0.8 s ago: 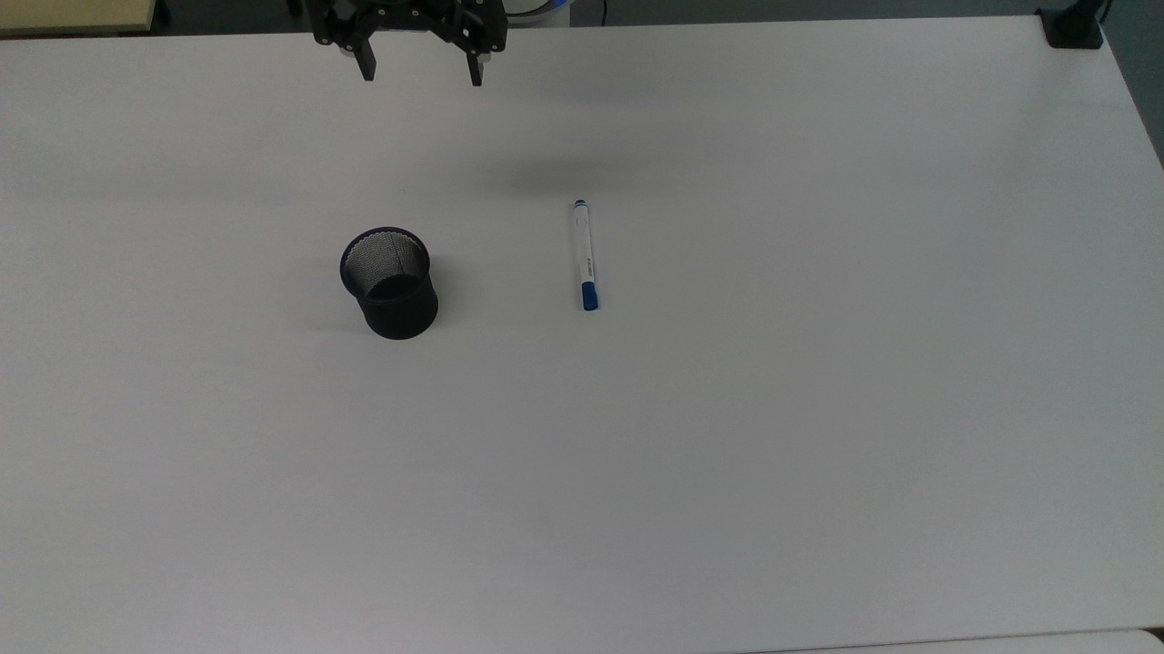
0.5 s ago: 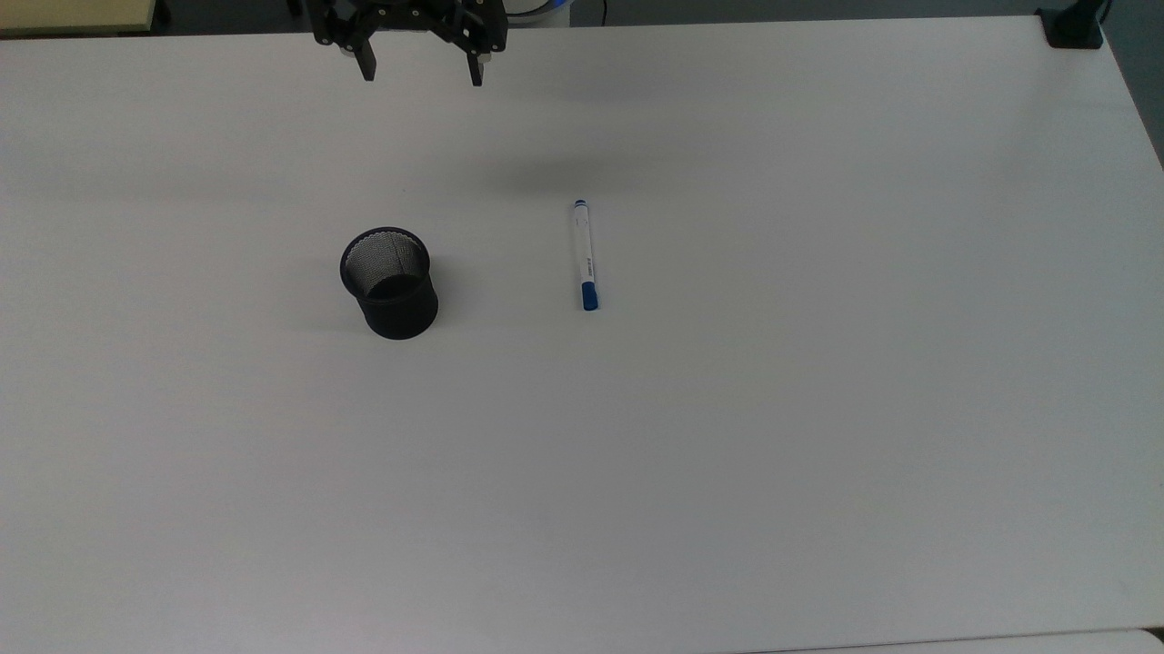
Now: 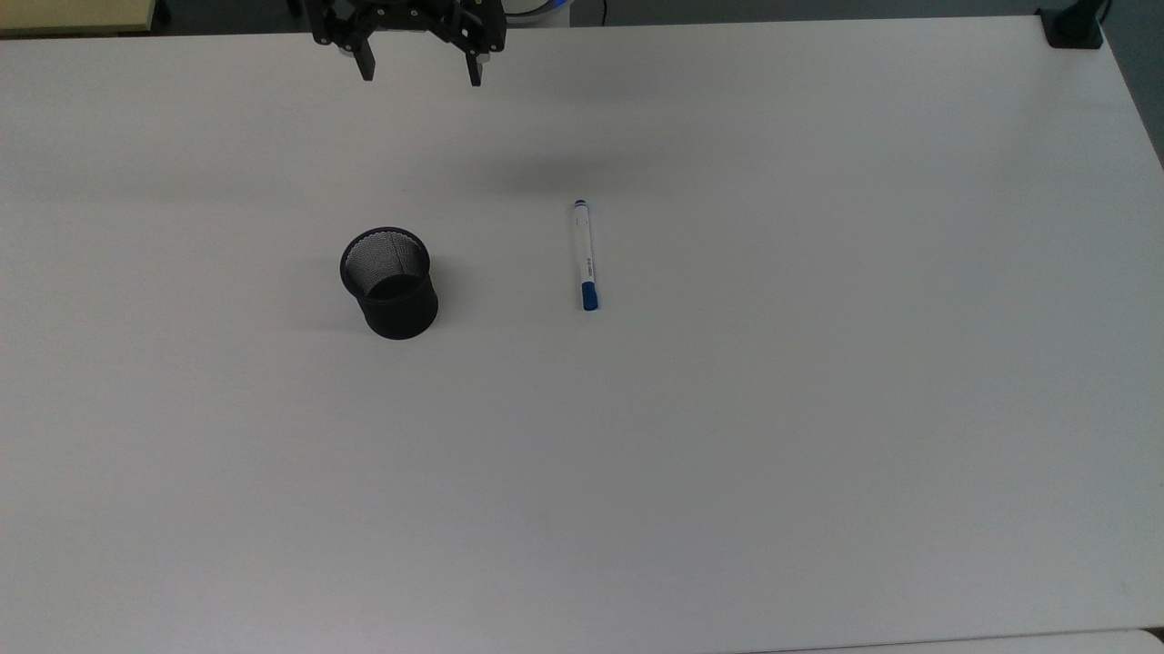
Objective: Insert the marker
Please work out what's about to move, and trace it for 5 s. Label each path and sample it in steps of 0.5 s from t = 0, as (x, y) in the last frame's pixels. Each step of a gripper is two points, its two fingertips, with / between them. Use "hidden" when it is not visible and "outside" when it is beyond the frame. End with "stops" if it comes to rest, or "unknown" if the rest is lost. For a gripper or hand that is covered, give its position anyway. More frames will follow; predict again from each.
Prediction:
white marker with blue cap: (586, 256) (586, 256) (586, 256) (586, 256) (586, 256) (586, 256) (584, 257) (573, 259) (503, 240) (380, 213) (316, 241)
gripper: (375, 73)/(471, 77) (378, 84)/(473, 88) (407, 151)/(498, 154) (496, 217)/(578, 215) (539, 251)/(606, 249) (561, 270)/(602, 267) (573, 273)/(605, 272) (577, 278)/(591, 277) (492, 247)/(508, 249) (364, 226)/(380, 230) (290, 255)/(305, 260)

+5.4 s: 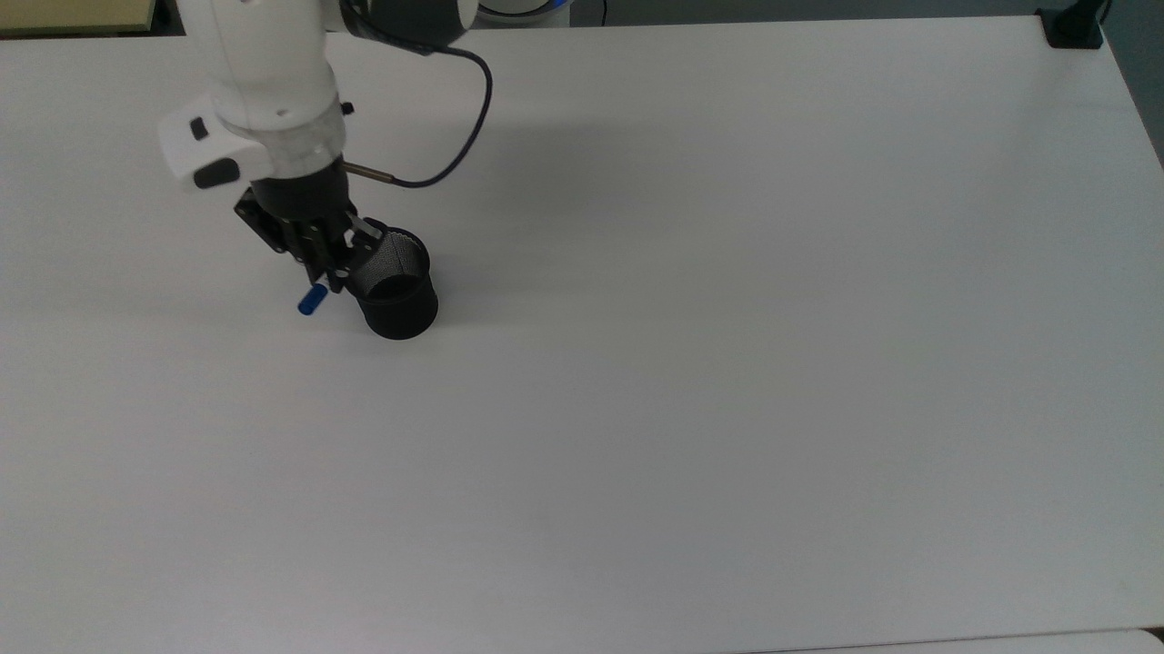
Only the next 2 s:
white marker with blue cap: (342, 265) (384, 287) stops
gripper: (322, 277)/(338, 282) (375, 304)/(390, 308) (354, 298)/(405, 311) (313, 211)/(401, 231) (362, 99)/(457, 113)

